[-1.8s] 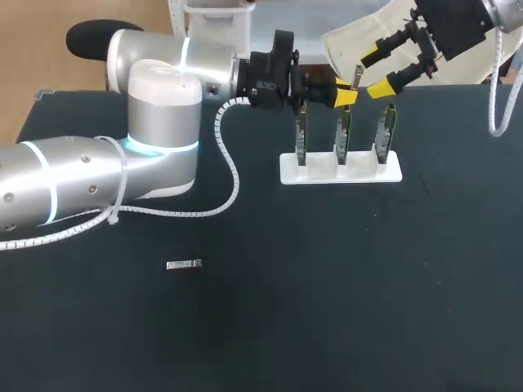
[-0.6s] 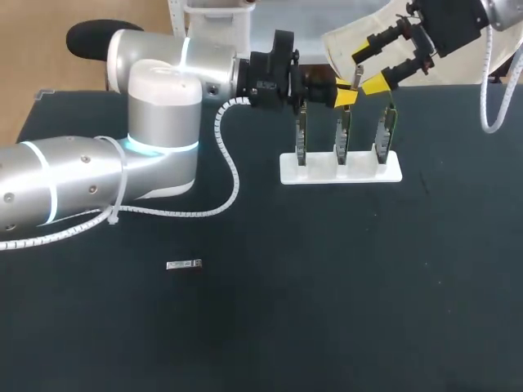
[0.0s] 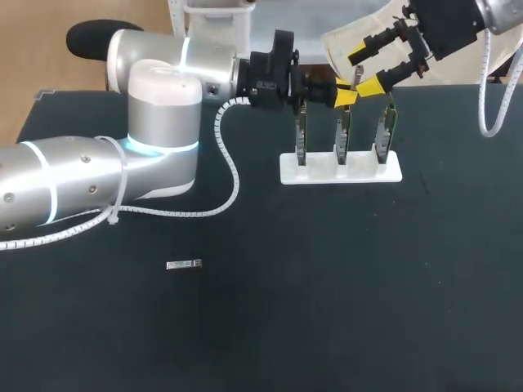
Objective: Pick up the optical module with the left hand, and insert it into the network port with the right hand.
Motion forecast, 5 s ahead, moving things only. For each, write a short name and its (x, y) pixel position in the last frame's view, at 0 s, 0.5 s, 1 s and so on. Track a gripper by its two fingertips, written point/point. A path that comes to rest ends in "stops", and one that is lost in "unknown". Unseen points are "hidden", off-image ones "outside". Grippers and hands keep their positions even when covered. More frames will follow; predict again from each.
robot's left gripper: (354, 92)/(355, 96) (354, 92)/(355, 96) (354, 92)/(355, 96) (353, 87)/(356, 101) (353, 80)/(357, 108) (337, 73)/(341, 102) (337, 74)/(342, 104) (334, 80)/(339, 108) (335, 85)/(340, 112) stops
robot's right gripper: (358, 90)/(350, 62) (357, 84)/(352, 65) (355, 77)/(354, 72) (356, 78)/(355, 73) (356, 78)/(355, 74) stops

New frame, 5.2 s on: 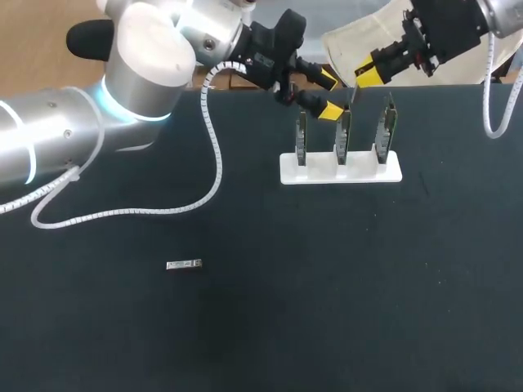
silver optical module: (356, 87) (352, 89) (349, 92) stops
robot's right gripper: (357, 81)/(356, 76) (352, 83)/(351, 78) (349, 86)/(348, 81) stops

